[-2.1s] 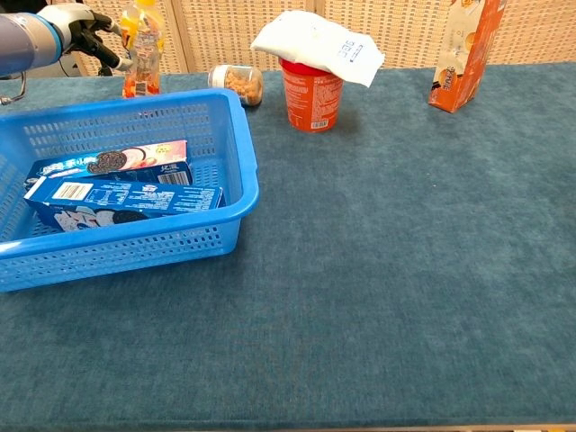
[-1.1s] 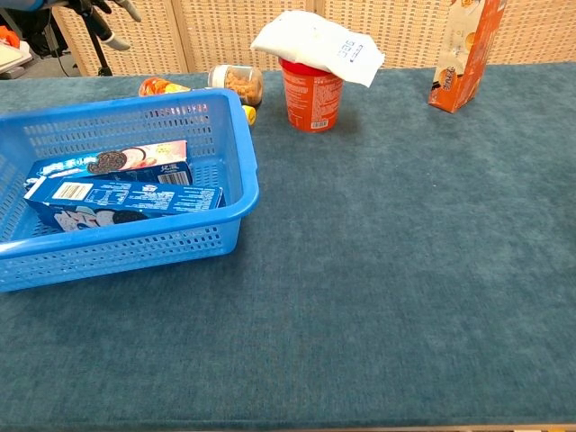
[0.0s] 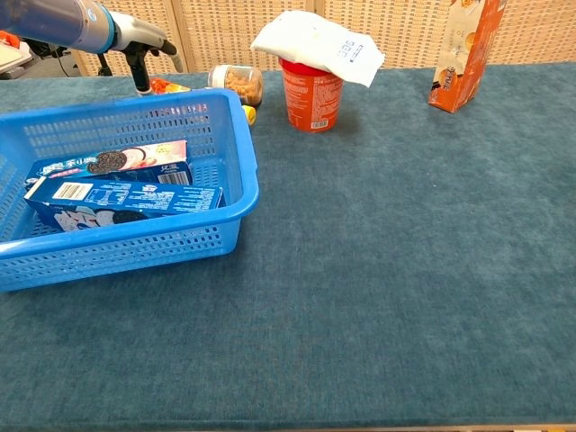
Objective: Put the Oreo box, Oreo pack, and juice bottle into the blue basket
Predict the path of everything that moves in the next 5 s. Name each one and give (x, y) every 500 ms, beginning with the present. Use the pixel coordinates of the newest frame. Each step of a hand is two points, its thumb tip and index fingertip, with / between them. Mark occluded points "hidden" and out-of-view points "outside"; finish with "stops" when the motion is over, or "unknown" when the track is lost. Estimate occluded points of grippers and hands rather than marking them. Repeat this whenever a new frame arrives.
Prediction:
orange juice bottle with yellow cap: (193, 102) (193, 102) (194, 102) (195, 106) (194, 110) stops
five-fingered robot hand: (148, 98)/(180, 71) (152, 109)/(184, 81) (154, 114)/(186, 90) (157, 114)/(188, 92) (157, 116)/(186, 95) (157, 120)/(185, 99) (157, 124)/(185, 102) (156, 119)/(185, 97) stops

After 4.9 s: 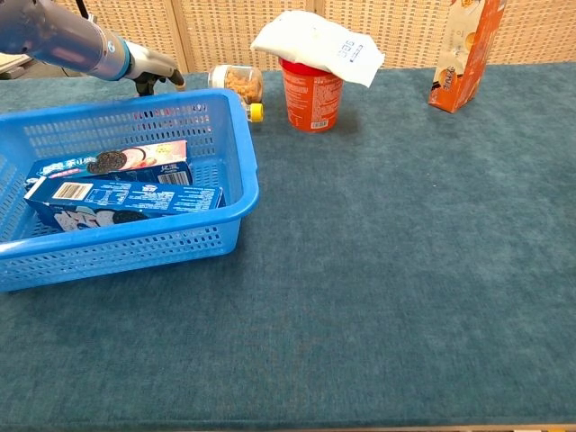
orange juice bottle with yellow cap: (193, 114) (195, 110) (190, 78) (179, 54) (181, 18) (199, 0) (158, 62) (74, 165) (48, 190) stops
five-fingered robot hand: (153, 118)/(182, 96) (157, 113)/(184, 94) (151, 72)/(178, 53) (143, 33)/(167, 15) outside outside outside outside outside outside outside

